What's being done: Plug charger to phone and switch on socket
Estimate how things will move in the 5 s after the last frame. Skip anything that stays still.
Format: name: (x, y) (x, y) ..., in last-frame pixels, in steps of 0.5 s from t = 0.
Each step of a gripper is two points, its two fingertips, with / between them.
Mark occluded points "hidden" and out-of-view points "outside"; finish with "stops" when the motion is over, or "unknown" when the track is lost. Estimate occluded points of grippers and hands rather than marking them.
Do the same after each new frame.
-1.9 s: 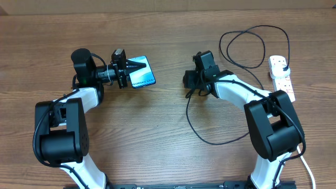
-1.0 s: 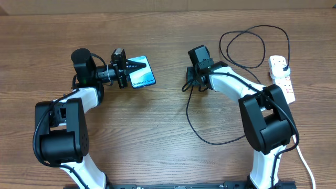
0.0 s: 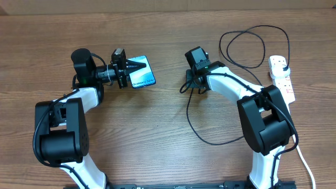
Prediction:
blue-screen smartphone: (141, 72) (141, 72) (146, 68) (158, 60) (167, 54) (168, 55) (169, 56) (168, 56) (162, 53) (155, 50) (155, 50)
black charger cable plug: hidden hidden hidden (204, 81) (196, 85) (180, 86) (171, 85) (171, 87) hidden hidden hidden
robot's left gripper: (146, 67)/(146, 66) (146, 67)/(146, 66) (151, 65)/(151, 65) (161, 48)/(161, 48) (173, 48)/(173, 48) (174, 50)/(174, 50) (174, 52)/(174, 51) (174, 52)/(174, 52) (165, 47)/(165, 47) (159, 44)/(159, 44) (160, 44)/(160, 44)
robot's right gripper: (196, 82)/(197, 82) (199, 82)/(199, 82) (206, 82)/(206, 82) (207, 89)/(207, 89) (194, 97)/(194, 97) (178, 95)/(178, 95) (172, 91)/(172, 91) (175, 86)/(175, 86) (163, 95)/(177, 90) (169, 93)/(178, 88) (168, 92)/(176, 89)

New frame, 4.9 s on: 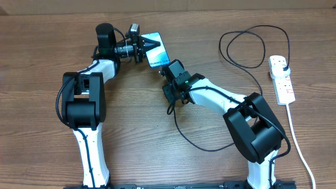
blue-screen smartphone: (155, 50) (155, 49) (156, 50) (157, 51) (159, 52) (169, 55) stops
robot's left gripper: (160, 44)/(160, 44) (160, 44)/(160, 44) (148, 41)/(148, 41) (144, 41)/(144, 41) (168, 48)/(168, 48) (174, 50)/(174, 49) stops
robot's right gripper: (168, 93)/(176, 89) (171, 90)/(171, 90) (169, 93)/(169, 93) (169, 89)/(169, 89) (173, 86)/(173, 86) (173, 84)/(173, 84) (175, 82)/(175, 82) stops

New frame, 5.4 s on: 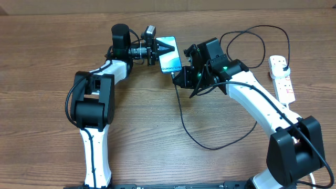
blue-screen smartphone: (169, 55) (169, 54) (169, 54) (169, 54) (169, 53) (169, 53) (170, 53) (172, 54) (174, 58) (176, 63) (175, 71)
black charger cable plug: (173, 77) (173, 76) (173, 76) (173, 76) (173, 76) (173, 76) (174, 75) (175, 77) (177, 80) (179, 84) (178, 91)
robot's left gripper: (174, 49)/(174, 49) (174, 49)/(174, 49) (174, 49)/(174, 48) (174, 49)/(174, 48) (174, 48)/(174, 47) (175, 48)/(175, 48) (176, 47)/(176, 47) (177, 47)/(177, 47) (186, 54)/(187, 54) (185, 57)/(185, 57) (179, 67)/(179, 66)
robot's right gripper: (175, 82)/(175, 82) (175, 81)/(175, 81) (175, 80)/(175, 80) (175, 80)/(175, 80) (175, 80)/(175, 80) (175, 80)/(175, 80) (175, 79)/(175, 79) (176, 79)/(176, 79) (183, 85)/(195, 85) (203, 83)/(225, 82) (204, 82)/(226, 81)

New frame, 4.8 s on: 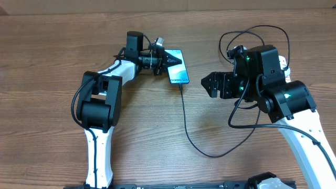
blue-screen smartphone: (177, 67) (172, 77) (168, 81) (166, 82) stops
black charger cable plug: (181, 87) (175, 97) (172, 102) stops
robot's left gripper: (181, 62)/(181, 62) (174, 74)/(175, 74) (167, 78)/(173, 74) (157, 81)/(173, 71) (132, 92)/(149, 78) (127, 78)/(148, 68) (138, 68)/(163, 64) stops
robot's right gripper: (204, 82)/(226, 81) (203, 80)/(226, 79) (203, 80)/(226, 79) (205, 80)/(228, 79) (220, 74)/(246, 76) (275, 67)/(275, 67) (300, 73)/(300, 73) (293, 75)/(293, 75) (289, 77)/(289, 77) (287, 78)/(287, 78) (277, 82)/(277, 82)

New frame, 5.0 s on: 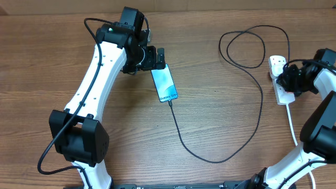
robot's left gripper: (140, 69)/(165, 65) (136, 71)/(161, 68) (125, 70)/(155, 72) (119, 82)/(151, 86) (119, 82)/(151, 86) (104, 62)/(140, 67) (82, 96)/(113, 95) (88, 106)/(114, 105) (93, 113)/(116, 110) stops
robot's right gripper: (277, 82)/(277, 82) (294, 82)/(294, 82) (224, 79)/(248, 77) (219, 92)/(246, 90) (218, 92)/(245, 89) (216, 90)/(242, 89) (214, 89)/(239, 89) stops

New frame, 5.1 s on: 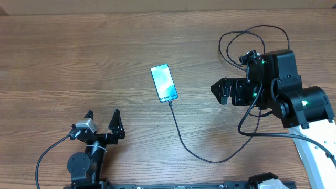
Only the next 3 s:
robot's right gripper: (214, 89)/(239, 89) (222, 84)/(250, 79) (219, 110)/(243, 100) (217, 118)/(240, 107) stops

